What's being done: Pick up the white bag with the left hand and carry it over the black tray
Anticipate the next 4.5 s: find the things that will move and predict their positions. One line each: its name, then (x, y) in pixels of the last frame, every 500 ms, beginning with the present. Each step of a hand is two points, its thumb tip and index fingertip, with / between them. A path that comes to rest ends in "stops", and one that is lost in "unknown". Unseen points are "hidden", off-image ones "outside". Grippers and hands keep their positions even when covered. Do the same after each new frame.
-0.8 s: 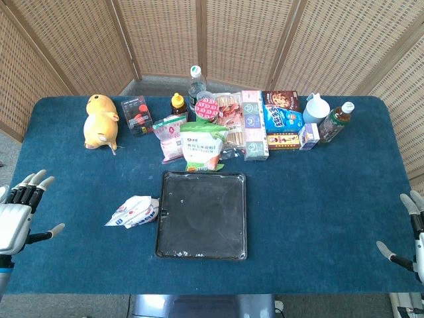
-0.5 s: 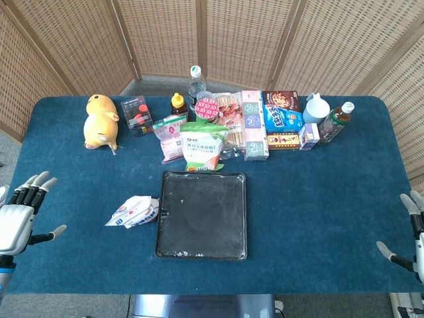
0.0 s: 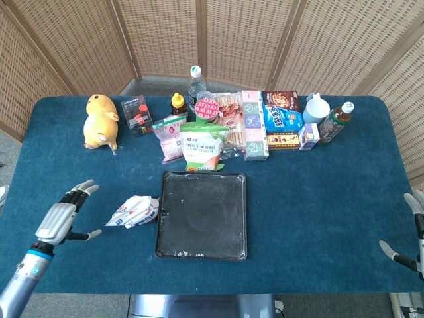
white bag: (135, 212) (135, 212) (136, 212) (141, 211) (151, 209) (167, 208) (182, 208) (180, 209) (165, 204) (150, 199)
left robot hand: (101, 231)/(98, 186) (123, 227)/(119, 184) (132, 223)/(133, 191) (133, 218)/(137, 197) (137, 214)/(141, 196) (150, 210)/(154, 193) (171, 208)/(175, 194) (170, 209)/(173, 196) (149, 206)/(151, 191) (136, 207)/(135, 192)

